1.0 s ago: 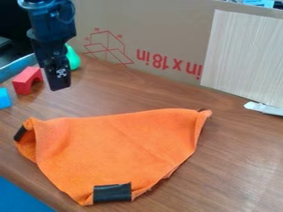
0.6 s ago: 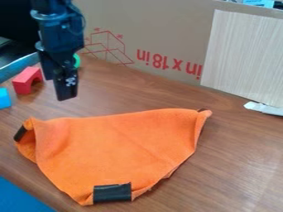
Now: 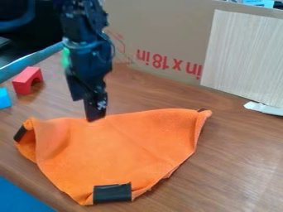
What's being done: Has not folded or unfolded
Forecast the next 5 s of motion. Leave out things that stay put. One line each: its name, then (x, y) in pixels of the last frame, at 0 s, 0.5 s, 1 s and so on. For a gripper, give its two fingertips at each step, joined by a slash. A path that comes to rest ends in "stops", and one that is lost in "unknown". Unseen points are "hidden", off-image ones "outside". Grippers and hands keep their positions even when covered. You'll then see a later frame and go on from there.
orange cloth with black tape: (111, 150) (111, 150) (111, 150) (113, 146) (118, 134) (122, 115) (122, 104) (119, 114) (117, 135) (115, 144) (120, 123)
black robot gripper: (96, 119)/(79, 99) (107, 140)/(93, 118) (118, 158)/(107, 133) (127, 162)/(117, 137) (135, 148)/(124, 127) (143, 126)/(129, 110) (144, 112)/(130, 98) (139, 126)/(125, 109) (133, 151)/(120, 130) (130, 161)/(118, 139) (140, 134)/(126, 118)

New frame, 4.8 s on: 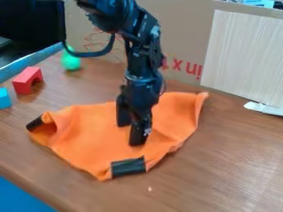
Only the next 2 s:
orange cloth with black tape: (119, 131) (122, 110) (122, 100) (117, 109) (109, 126)
black robot gripper: (138, 144)/(124, 126) (145, 119)/(129, 105) (145, 107)/(128, 95) (139, 117)/(123, 104) (128, 138)/(113, 121)

